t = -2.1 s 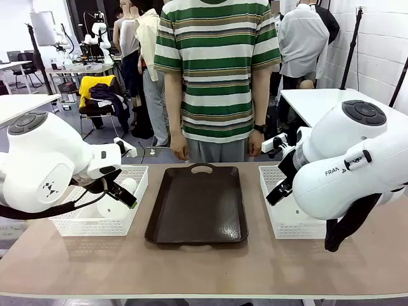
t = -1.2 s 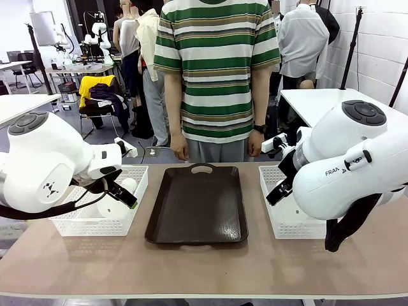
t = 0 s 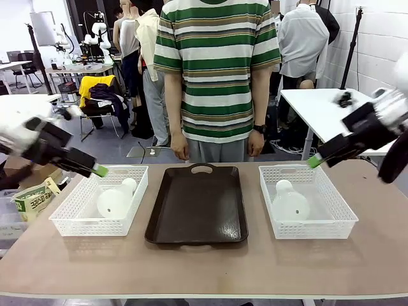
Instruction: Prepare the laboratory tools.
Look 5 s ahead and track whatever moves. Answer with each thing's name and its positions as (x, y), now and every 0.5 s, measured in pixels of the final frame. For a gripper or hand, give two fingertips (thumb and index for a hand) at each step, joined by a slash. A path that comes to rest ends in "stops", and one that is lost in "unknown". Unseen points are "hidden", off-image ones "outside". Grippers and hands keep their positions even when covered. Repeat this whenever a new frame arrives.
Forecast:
hand on the left: (187, 156)/(186, 161) (188, 156)/(187, 161) (189, 156)/(187, 161) (188, 156)/(186, 160) (186, 154)/(184, 159) (174, 155)/(173, 159) (162, 157)/(161, 161) (167, 159)/(165, 163) (184, 157)/(183, 161) stops
hand on the right: (249, 153)/(251, 157) (249, 152)/(251, 156) (253, 131)/(258, 134) (261, 113)/(272, 116) (265, 143)/(284, 154) (261, 142)/(281, 152) (259, 144)/(280, 156) (258, 145)/(278, 156) (264, 147)/(284, 157) (268, 144)/(284, 151) (265, 135)/(268, 139)
robot's left gripper: (105, 174)/(91, 174) (66, 168)/(60, 179) (53, 174)/(50, 189) stops
robot's right gripper: (328, 165)/(311, 165) (360, 157)/(350, 144) (366, 168)/(361, 152) (365, 169)/(359, 154) (365, 169)/(359, 153) (365, 169)/(359, 153) (365, 169)/(359, 153) (365, 169)/(359, 153) (359, 144)/(347, 132) (310, 150)/(284, 151) (310, 156)/(283, 162)

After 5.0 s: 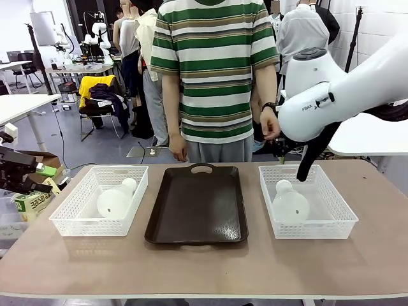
hand on the left: (186, 157)/(184, 162) (187, 157)/(186, 161) (187, 156)/(186, 161) (188, 156)/(186, 161) (189, 156)/(187, 161) (189, 156)/(188, 161) (189, 157)/(188, 161) (190, 157)/(188, 161) (190, 157)/(189, 161) (190, 151)/(189, 157) (189, 143)/(189, 150)
hand on the right: (265, 135)/(268, 139) (251, 149)/(254, 153) stops
robot's right gripper: (310, 156)/(283, 162) (302, 173)/(275, 174) (303, 181)/(276, 182) (302, 183)/(276, 184) (301, 185)/(276, 186) (299, 187)/(276, 189) (294, 189)/(279, 190) stops

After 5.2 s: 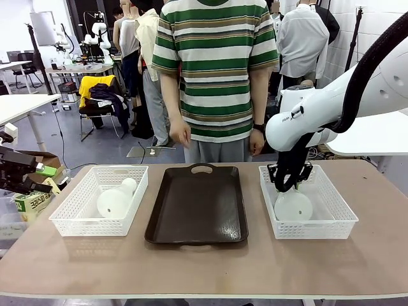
translucent white conical flask: (293, 204) (293, 204) (293, 204) (293, 204) (296, 204) (308, 175) (284, 158) (248, 168) (212, 186) (197, 191) (195, 193)
hand on the left: (189, 140)/(189, 148) (182, 149)/(177, 161) (178, 151)/(174, 163) (178, 151)/(173, 163) (182, 150)/(176, 163) (184, 149)/(178, 161) (184, 148)/(181, 155) (188, 151)/(186, 155) (180, 131)/(174, 134) (170, 103)/(170, 109) (159, 91)/(165, 101)
hand on the right: (251, 152)/(252, 156) (248, 152)/(250, 156) (243, 153)/(246, 156) (244, 153)/(246, 156) (251, 153)/(252, 157) (253, 151)/(254, 155) (250, 152)/(252, 155) (250, 151)/(252, 155) (247, 153)/(249, 156) (246, 152)/(248, 156) (239, 153)/(242, 157)
robot's right gripper: (295, 189)/(280, 190) (295, 189)/(280, 190) (295, 189)/(280, 190) (295, 189)/(280, 190) (299, 186)/(283, 186) (314, 158)/(296, 157) (287, 135)/(269, 135) (243, 147)/(225, 150) (208, 166)/(191, 170) (198, 171)/(181, 174) (198, 174)/(182, 177)

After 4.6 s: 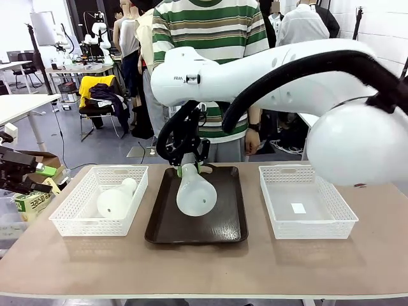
hand on the left: (168, 98)/(170, 104) (157, 89)/(164, 101) (159, 89)/(165, 101) (160, 89)/(167, 101) (169, 89)/(176, 101) (172, 89)/(178, 101) (171, 89)/(177, 101) (168, 88)/(175, 101) (163, 88)/(169, 102) (156, 88)/(160, 105) (149, 88)/(150, 107)
hand on the right: (246, 152)/(248, 156) (238, 154)/(240, 157) (240, 153)/(242, 157) (242, 152)/(244, 156) (248, 153)/(250, 158) (250, 154)/(252, 158) (251, 153)/(252, 157) (251, 153)/(252, 157) (249, 153)/(251, 157) (247, 154)/(249, 158) (245, 154)/(246, 159)

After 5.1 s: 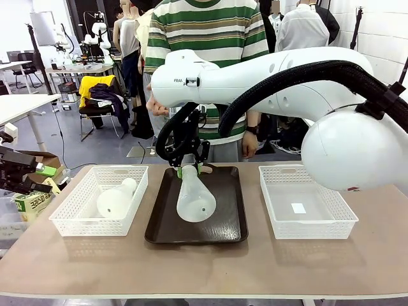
translucent white conical flask: (195, 196) (195, 197) (195, 197) (197, 188) (200, 178) (203, 167) (200, 164) (198, 164) (190, 170) stops
hand on the left: (148, 88)/(149, 108) (143, 93)/(143, 112) (142, 93)/(141, 111) (155, 110)/(154, 124) (172, 131)/(170, 140) (189, 152)/(186, 157) stops
hand on the right: (244, 154)/(246, 159) (238, 155)/(240, 159) (237, 154)/(239, 158) (241, 154)/(243, 157) (246, 154)/(248, 157) (251, 154)/(252, 157) stops
robot's right gripper: (198, 174)/(181, 177) (198, 174)/(181, 177) (198, 174)/(181, 177) (198, 174)/(182, 177) (192, 161)/(176, 162) (202, 141)/(188, 142) (197, 132)/(186, 134) (197, 135)/(187, 137) (184, 140)/(178, 144) (184, 138)/(181, 145) (185, 140)/(183, 148)

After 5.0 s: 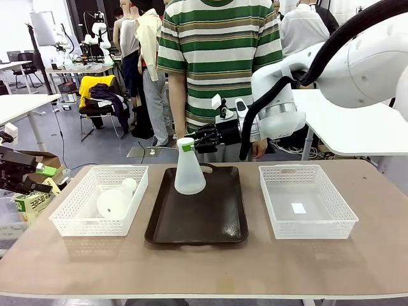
robot's right gripper: (185, 140)/(183, 148) (190, 137)/(187, 145) (189, 142)/(186, 150) (190, 142)/(187, 150) (195, 140)/(192, 152) (201, 142)/(198, 152) (200, 142)/(197, 153) (200, 142)/(197, 153) (205, 138)/(202, 149) (275, 121)/(272, 134) (319, 120)/(311, 130)

